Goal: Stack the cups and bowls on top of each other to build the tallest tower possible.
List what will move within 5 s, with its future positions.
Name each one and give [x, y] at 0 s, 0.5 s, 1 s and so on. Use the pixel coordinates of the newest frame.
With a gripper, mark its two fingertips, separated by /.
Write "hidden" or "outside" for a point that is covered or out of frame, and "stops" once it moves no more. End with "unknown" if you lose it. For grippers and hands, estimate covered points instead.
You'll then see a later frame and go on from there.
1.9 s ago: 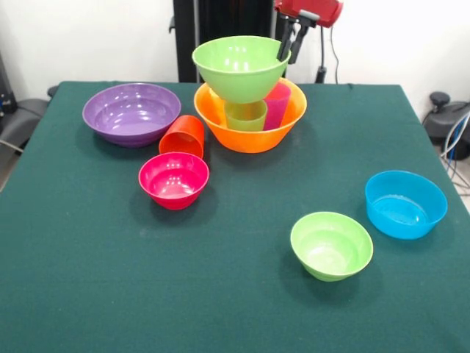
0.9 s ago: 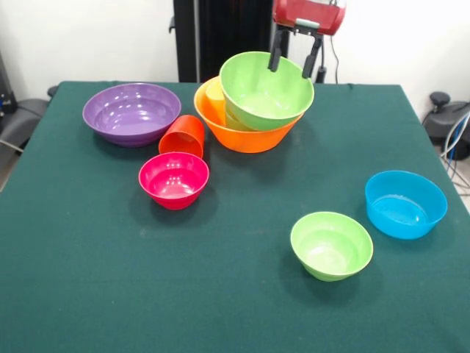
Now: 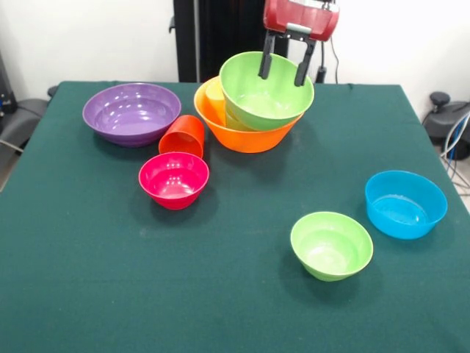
robot gripper: [262, 79]/[298, 86] [264, 81]/[300, 88] [244, 78]/[280, 87] [202, 75]/[237, 84] [174, 76]/[210, 85] [184, 84]/[221, 92] [203, 91]/[241, 95] [218, 93]/[256, 93] [234, 93]/[270, 92] [248, 96]/[280, 94] [249, 96]/[280, 94]

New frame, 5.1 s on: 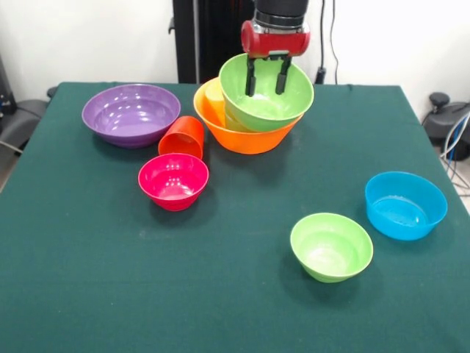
large green bowl: [267, 91] [267, 91] [267, 91] [267, 91] [267, 91] [267, 91] [267, 91] [255, 88] [251, 83] [255, 83] [260, 85]
robot gripper: [249, 96]/[279, 94] [237, 86]/[269, 86] [226, 77]/[259, 79] [221, 76]/[253, 78] [217, 79]/[249, 81] [211, 79]/[243, 82] [201, 85]/[231, 86] [200, 95]/[230, 94] [199, 98]/[229, 95] [203, 99]/[228, 93] [208, 101]/[231, 93]

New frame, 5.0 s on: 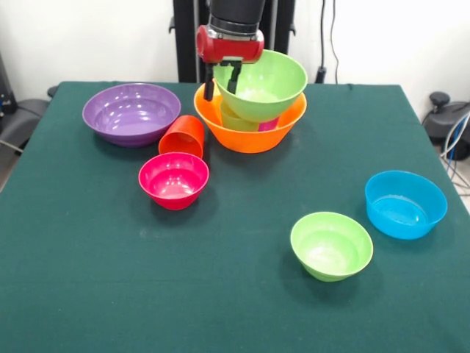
large green bowl: [260, 85] [264, 90] [261, 92] [259, 89] [259, 77] [260, 66] [271, 64] [278, 66] [279, 67] [272, 69] [264, 74]
robot gripper: [208, 101]/[231, 93] [213, 103]/[232, 94] [211, 99]/[226, 94] [211, 92]/[223, 88] [217, 81]/[227, 78] [217, 73]/[227, 70] [228, 72]/[238, 68] [236, 76]/[246, 72] [237, 78]/[246, 74] [231, 81]/[240, 77] [223, 87]/[233, 82]

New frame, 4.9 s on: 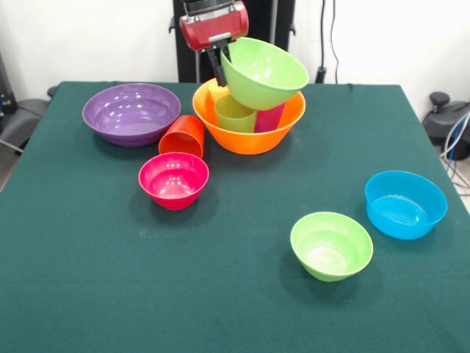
large green bowl: [264, 74] [266, 74] [271, 74] [250, 74] [223, 48] [215, 31] [220, 29] [226, 31] [234, 32] [241, 32] [243, 33]
robot gripper: [222, 86]/[232, 82] [224, 89]/[234, 82] [230, 90]/[239, 83] [209, 88]/[218, 81] [179, 60]/[189, 54] [173, 40]/[183, 36] [182, 37]/[191, 33] [189, 40]/[198, 36] [200, 42]/[208, 38] [208, 43]/[216, 39] [210, 44]/[217, 39]

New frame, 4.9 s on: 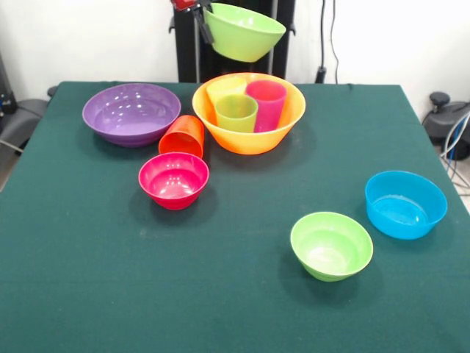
large green bowl: [243, 32] [242, 33] [238, 37] [232, 42] [228, 47] [234, 46] [243, 46] [246, 47] [239, 51] [229, 57] [226, 60]
robot gripper: [210, 43]/[217, 39] [207, 44]/[215, 40] [203, 48]/[211, 43] [197, 52]/[205, 48] [191, 56]/[199, 52] [197, 55]/[205, 50] [206, 56]/[215, 51] [209, 56]/[217, 52] [202, 61]/[210, 56] [192, 66]/[200, 62] [189, 68]/[198, 64]

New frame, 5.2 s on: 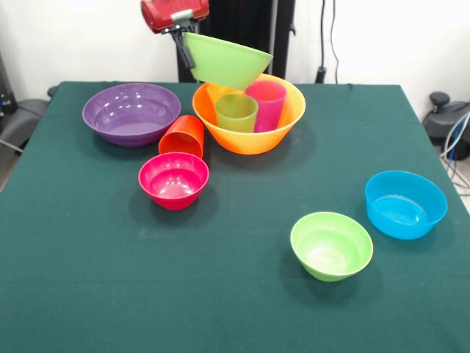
large green bowl: [227, 60] [236, 60] [241, 57] [246, 55] [249, 54] [243, 57] [238, 60] [238, 61] [236, 69] stops
robot gripper: [190, 68]/[198, 64] [198, 70]/[206, 66] [203, 71]/[211, 66] [209, 70]/[216, 65] [211, 70]/[219, 64] [205, 72]/[213, 66] [201, 74]/[209, 69] [200, 75]/[210, 69] [192, 80]/[220, 64] [193, 82]/[221, 66] [190, 82]/[218, 67]

